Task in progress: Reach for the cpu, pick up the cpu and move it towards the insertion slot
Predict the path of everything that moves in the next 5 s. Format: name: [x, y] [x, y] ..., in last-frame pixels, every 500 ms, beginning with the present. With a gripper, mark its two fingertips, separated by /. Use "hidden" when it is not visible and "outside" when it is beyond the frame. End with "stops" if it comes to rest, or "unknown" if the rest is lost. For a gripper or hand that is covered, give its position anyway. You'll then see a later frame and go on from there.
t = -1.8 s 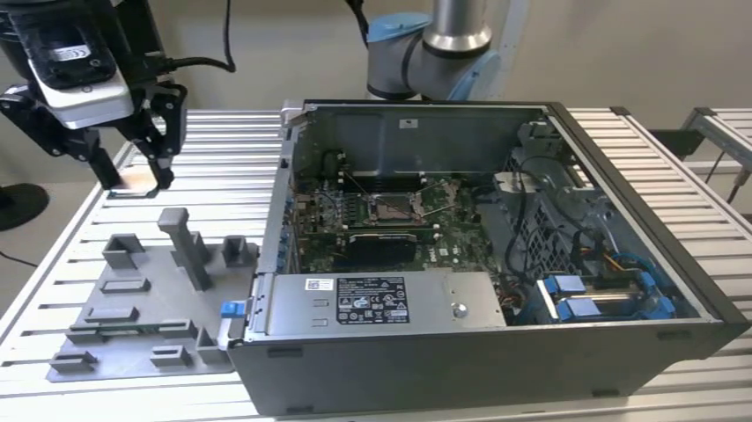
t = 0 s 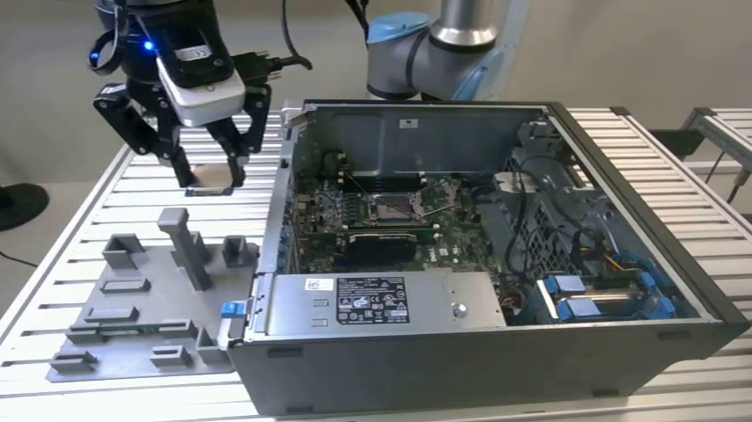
square metallic CPU: [210, 178] [234, 178] [257, 177] [281, 176] [303, 176] [325, 174] [348, 174] [370, 173] [392, 172] [411, 172] [423, 171]
gripper: [218, 184]/[218, 184] [240, 184]/[240, 184] [263, 184]/[263, 184] [285, 184]/[285, 184] [307, 184]/[307, 184] [329, 184]/[329, 184] [350, 184]/[350, 184] [371, 184]/[371, 184] [392, 184]/[392, 184] [413, 184]/[413, 184] [423, 184]/[423, 184]

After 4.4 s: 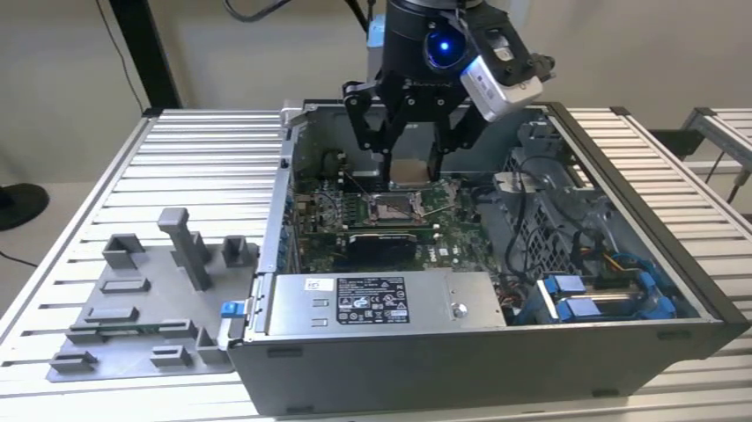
square metallic CPU: [409, 172] [421, 171] [425, 170] [423, 167] [422, 164] [422, 161] [421, 159] [419, 156] [418, 152] [416, 149] [414, 145]
gripper: [409, 184]/[409, 184] [423, 184]/[423, 184] [423, 184]/[423, 184] [422, 180]/[422, 180] [421, 175]/[421, 175] [420, 171]/[420, 171] [420, 170]/[420, 170] [419, 168]/[419, 168] [418, 164]/[418, 164] [416, 159]/[416, 159] [413, 155]/[413, 155]

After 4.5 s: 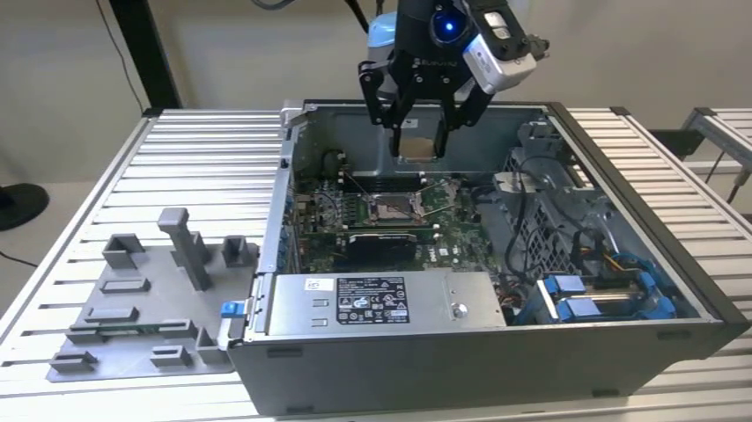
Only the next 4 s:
square metallic CPU: [416, 149] [414, 145] [412, 140] [409, 136] [408, 131] [407, 125] [407, 119] [407, 113] [407, 108]
gripper: [416, 159]/[416, 159] [413, 155]/[413, 155] [410, 150]/[410, 150] [409, 145]/[409, 145] [407, 137]/[407, 137] [405, 128]/[405, 128] [406, 121]/[406, 121] [408, 118]/[408, 118] [406, 113]/[406, 113]

